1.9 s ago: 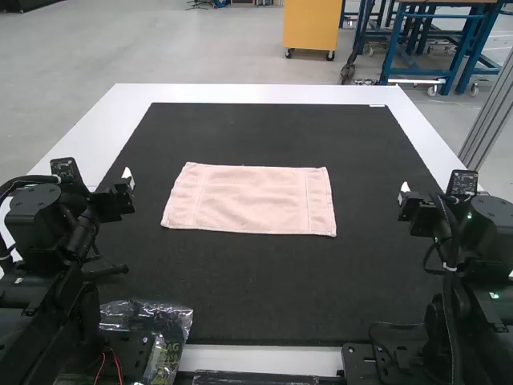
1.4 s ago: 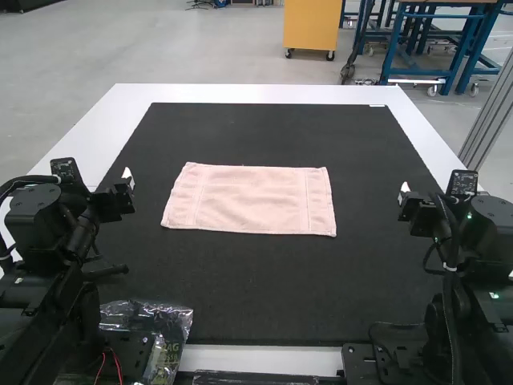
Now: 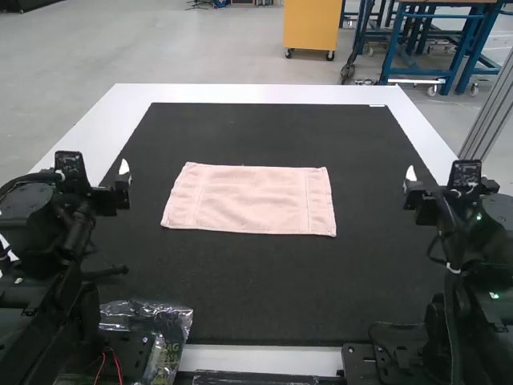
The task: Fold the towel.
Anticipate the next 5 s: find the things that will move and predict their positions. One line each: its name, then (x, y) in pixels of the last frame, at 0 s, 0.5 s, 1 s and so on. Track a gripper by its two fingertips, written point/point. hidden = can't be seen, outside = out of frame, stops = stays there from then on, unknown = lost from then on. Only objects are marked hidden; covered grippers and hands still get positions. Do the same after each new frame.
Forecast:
robot's left gripper: (75, 161)/(124, 162) (53, 112)/(112, 121) (104, 103)/(147, 106) (124, 159)/(161, 158) (142, 173)/(175, 174) (155, 167)/(185, 169) (160, 171)/(189, 174) (161, 169)/(189, 172) (162, 170)/(188, 173) (184, 179)/(185, 179) (181, 165)/(181, 165)
robot's right gripper: (412, 169)/(463, 162) (418, 127)/(475, 111) (379, 133)/(416, 129) (358, 159)/(391, 158) (328, 173)/(357, 169) (321, 176)/(349, 172) (316, 179)/(343, 175) (313, 175)/(339, 171) (310, 181)/(335, 175) (320, 178)/(320, 178) (325, 163)/(325, 163)

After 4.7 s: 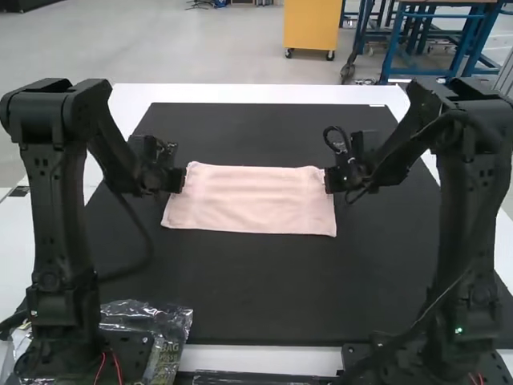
pink towel: (250, 199) (249, 193) (249, 201) (250, 209) (250, 213) (255, 213) (268, 211) (281, 210) (283, 209) (266, 209) (256, 208)
robot's left gripper: (184, 178)/(184, 178) (179, 158)/(179, 158) (173, 173)/(173, 173) (169, 194)/(169, 194) (138, 192)/(170, 195) (132, 181)/(164, 180) (131, 178)/(164, 176) (131, 175)/(163, 174) (131, 173)/(163, 172) (131, 181)/(164, 180) (131, 181)/(164, 180)
robot's right gripper: (323, 177)/(323, 177) (327, 165)/(327, 165) (333, 175)/(333, 175) (331, 201)/(339, 199) (322, 212)/(348, 208) (316, 217)/(342, 212) (325, 215)/(325, 215) (376, 195)/(376, 195) (310, 189)/(310, 189) (266, 197)/(266, 197) (242, 199)/(242, 199)

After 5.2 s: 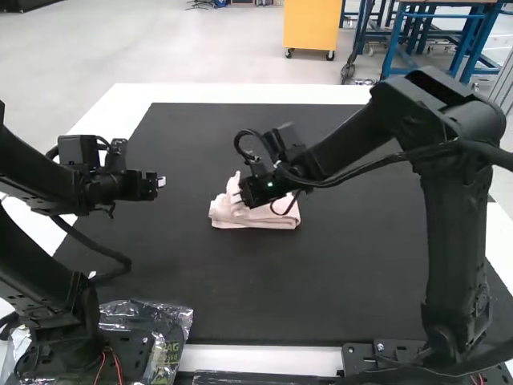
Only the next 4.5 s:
robot's left gripper: (131, 180)/(164, 179) (130, 176)/(163, 174) (130, 176)/(163, 173) (126, 165)/(160, 163) (124, 148)/(157, 144) (116, 35)/(155, 32) outside outside (51, 103)/(109, 106) (74, 174)/(122, 170)
robot's right gripper: (226, 199)/(232, 196) (212, 166)/(213, 166) (230, 196)/(230, 196) (234, 205)/(234, 205) (233, 207)/(233, 207) outside outside outside (420, 132)/(475, 131) (398, 185)/(443, 184)

